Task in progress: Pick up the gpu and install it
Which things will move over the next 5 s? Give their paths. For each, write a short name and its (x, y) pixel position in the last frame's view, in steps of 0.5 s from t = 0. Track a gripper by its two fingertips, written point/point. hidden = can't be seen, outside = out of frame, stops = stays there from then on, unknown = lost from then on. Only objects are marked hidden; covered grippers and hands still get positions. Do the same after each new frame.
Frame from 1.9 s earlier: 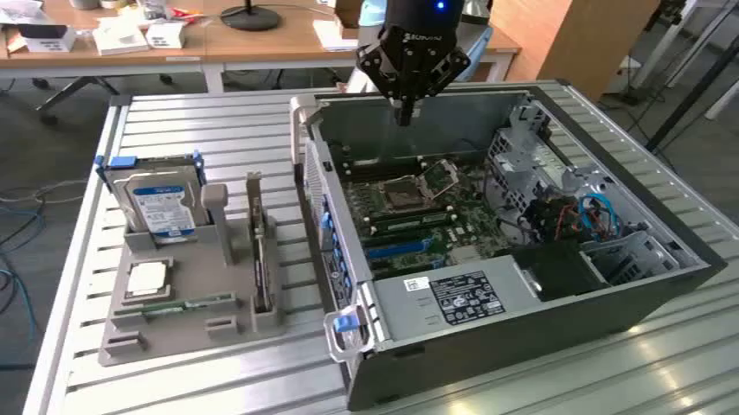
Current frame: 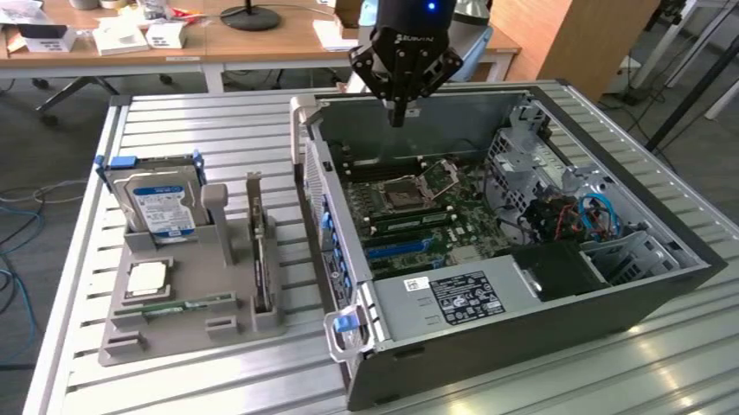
gripper: (394, 124)/(394, 124) (383, 125)/(383, 125) (370, 127)/(370, 127) (360, 128)/(360, 128) (350, 129)/(350, 129) (338, 130)/(338, 130) (325, 132)/(325, 132) (315, 133)/(315, 133) (302, 135)/(302, 135) (289, 136)/(289, 136) (279, 138)/(278, 138)

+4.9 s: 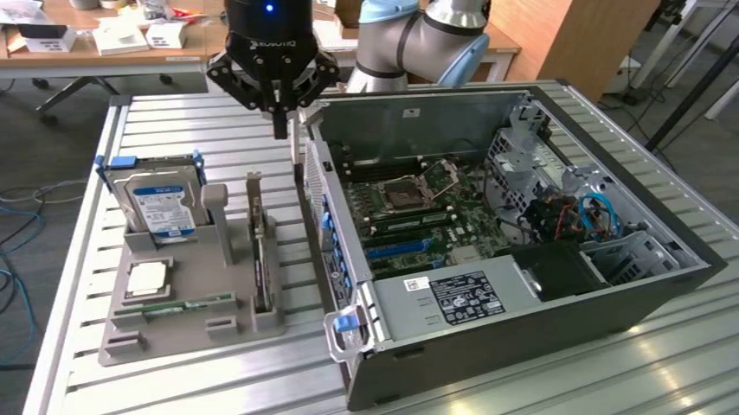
gripper: (280, 138)/(280, 138) (271, 139)/(271, 139) (265, 140)/(265, 140) (265, 140)/(265, 140) (265, 144)/(265, 144) (265, 151)/(264, 151) (264, 158)/(264, 158) (264, 165)/(263, 165) (262, 173)/(262, 173) stops

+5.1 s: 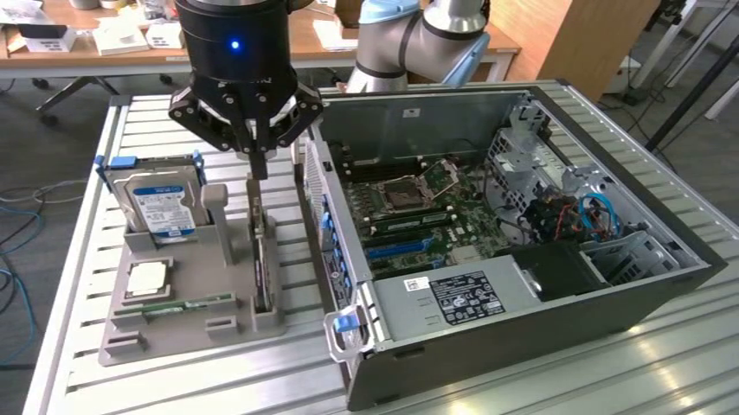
gripper: (261, 178)/(261, 178) (261, 178)/(261, 178) (265, 178)/(258, 178) (277, 176)/(246, 179) (282, 175)/(239, 178) (284, 174)/(236, 178) (278, 176)/(229, 180) (277, 176)/(228, 180) (278, 182)/(229, 186) (278, 188)/(231, 192) (279, 194)/(232, 198)

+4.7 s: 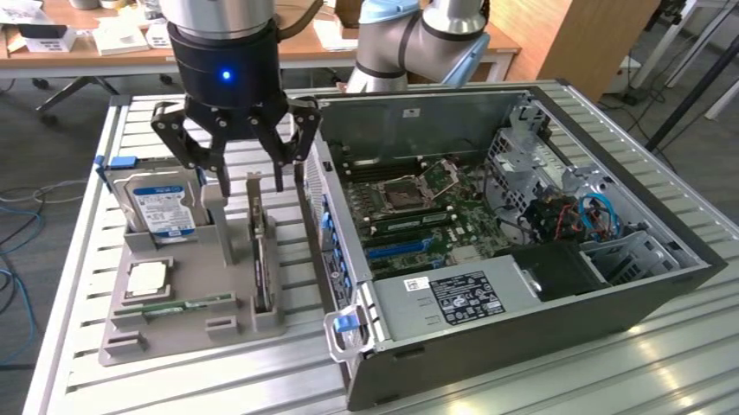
gripper: (279, 190)/(231, 195) (279, 196)/(232, 201) (279, 202)/(233, 206) (280, 208)/(234, 212) (280, 213)/(235, 218) (280, 218)/(236, 223) (280, 223)/(237, 228) (281, 228)/(238, 233) (281, 233)/(239, 238) (281, 238)/(240, 243) (281, 242)/(240, 247)

